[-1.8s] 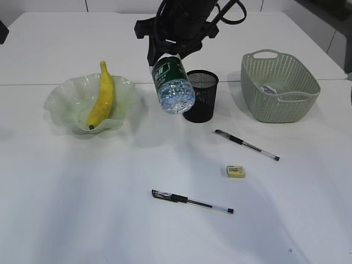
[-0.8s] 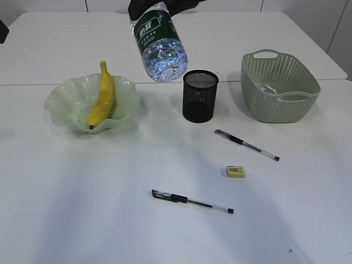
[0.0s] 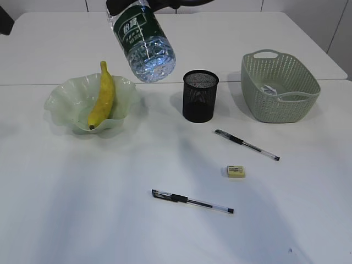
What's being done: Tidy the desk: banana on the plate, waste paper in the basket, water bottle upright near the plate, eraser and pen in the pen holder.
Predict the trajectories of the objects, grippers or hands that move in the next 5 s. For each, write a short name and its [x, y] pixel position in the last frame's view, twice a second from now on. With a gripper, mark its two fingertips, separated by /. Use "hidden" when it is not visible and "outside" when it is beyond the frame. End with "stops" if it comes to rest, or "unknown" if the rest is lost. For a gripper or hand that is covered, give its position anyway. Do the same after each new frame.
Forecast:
clear water bottle with green label: [141, 36] [142, 32] [140, 30] [134, 29] [126, 28] [124, 25] [134, 11] [138, 5] [140, 9] [139, 12] [138, 14]
robot's left gripper: outside/[6, 29] outside outside outside outside outside outside stops
robot's right gripper: [115, 7]/[136, 11] outside/[135, 1] outside outside outside outside outside outside outside outside outside

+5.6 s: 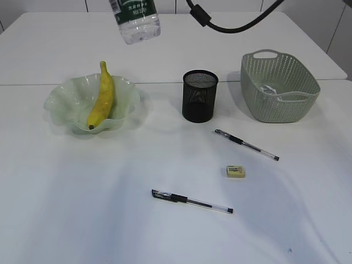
clear water bottle with green label: [135, 16] [135, 20] [134, 24] [134, 24] [133, 23] [132, 22] stops
robot's left gripper: outside outside outside outside/[4, 15] outside/[11, 52] outside/[10, 57] outside/[7, 59] outside/[11, 65] [17, 89]/[33, 90] [24, 85]/[51, 92] [15, 68]/[52, 72]

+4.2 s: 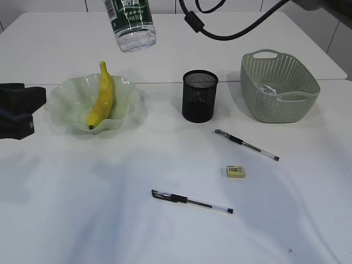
robot's left gripper: [24, 92]/[40, 94] [20, 82]/[54, 89] [17, 58]/[54, 59] [32, 58]/[66, 58] [21, 55]/[56, 56] [23, 58]/[57, 58] [22, 53]/[57, 56] [30, 59]/[63, 65] [32, 57]/[63, 60] [48, 60]/[76, 61] [48, 40]/[72, 38]

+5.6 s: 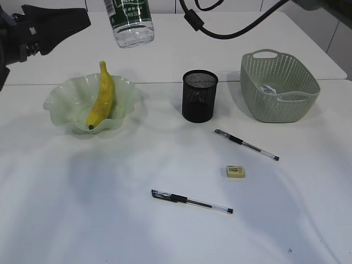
clear water bottle with green label: [129, 19] [129, 18] [129, 18] [130, 19] [133, 22] [133, 23] [124, 23] [116, 22] [115, 21] [113, 21] [106, 23]
robot's left gripper: [70, 24]/[82, 19] [82, 32]/[90, 26] [83, 32]/[89, 25] [80, 32]/[88, 25] [78, 32]/[87, 25] [75, 35]/[85, 27] [69, 31]/[83, 19] [74, 23]/[87, 12] [93, 24]/[106, 12] [96, 13]/outside [105, 13]/outside

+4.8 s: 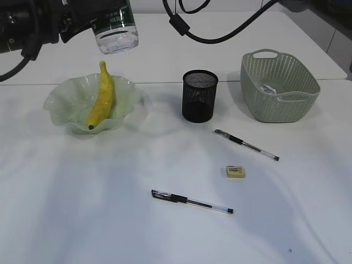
clear water bottle with green label: [111, 21] [104, 23] [101, 23] stops
robot's left gripper: [103, 15]/[116, 1] [106, 17]/[118, 3] [106, 12]/outside [107, 11]/outside [108, 11]/outside [109, 9]/outside [108, 8]/outside stops

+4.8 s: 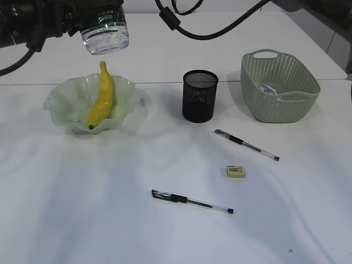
clear water bottle with green label: [101, 22] [101, 22] [101, 22] [102, 23] [102, 24] [102, 24] [101, 24] [96, 23] [90, 25] [76, 25] [53, 16]
robot's left gripper: [110, 6]/outside [110, 6]/outside [110, 6]/outside [111, 8]/outside [111, 9]/[118, 0] [111, 9]/[118, 0] [111, 9]/[118, 0] [105, 6]/outside [103, 5]/outside [89, 7]/[100, 9] outside

